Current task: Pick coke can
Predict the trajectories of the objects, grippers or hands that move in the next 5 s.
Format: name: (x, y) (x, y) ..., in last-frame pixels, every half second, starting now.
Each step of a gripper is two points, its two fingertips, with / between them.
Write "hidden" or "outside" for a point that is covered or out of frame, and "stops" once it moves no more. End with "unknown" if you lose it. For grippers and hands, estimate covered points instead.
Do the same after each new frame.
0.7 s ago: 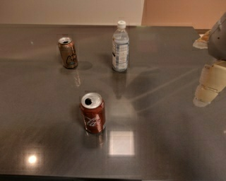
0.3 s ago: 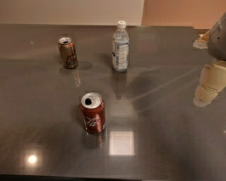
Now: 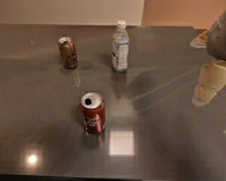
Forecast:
red coke can: (93, 113) (93, 113) (93, 113) (93, 113) (93, 113) (93, 113) (93, 113) (93, 113) (94, 113) (95, 110) (97, 103)
robot gripper: (192, 44)/(197, 103) (172, 48)/(178, 105) (152, 55)/(160, 111) (133, 63)/(142, 121) (115, 70)/(128, 132) (101, 74)/(114, 136) (93, 81)/(104, 134) (90, 89)/(97, 128) (86, 98)/(90, 122) (87, 94)/(91, 117) (88, 86)/(94, 110)

